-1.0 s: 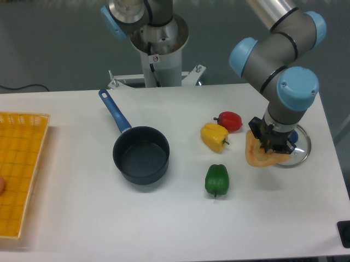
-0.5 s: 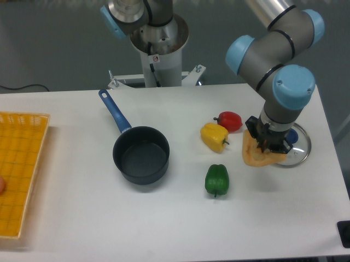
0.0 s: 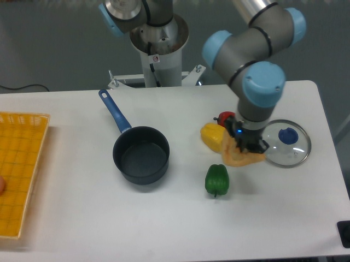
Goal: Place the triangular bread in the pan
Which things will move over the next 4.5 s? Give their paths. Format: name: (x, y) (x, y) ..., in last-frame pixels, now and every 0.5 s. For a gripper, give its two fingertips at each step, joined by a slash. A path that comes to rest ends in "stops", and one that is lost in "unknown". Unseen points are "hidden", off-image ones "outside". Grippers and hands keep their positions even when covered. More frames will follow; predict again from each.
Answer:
triangular bread: (240, 152) (207, 151) (180, 151) (158, 150) (147, 148) (143, 154) (142, 156) (139, 163) stops
gripper: (241, 147)/(241, 147) (209, 147)/(209, 147) (176, 147)/(176, 147) (158, 145)/(158, 145) (147, 143)/(147, 143) (142, 149)/(142, 149) (142, 153)/(141, 152) (146, 160)/(136, 146) (149, 163)/(136, 144) (163, 167)/(146, 146)

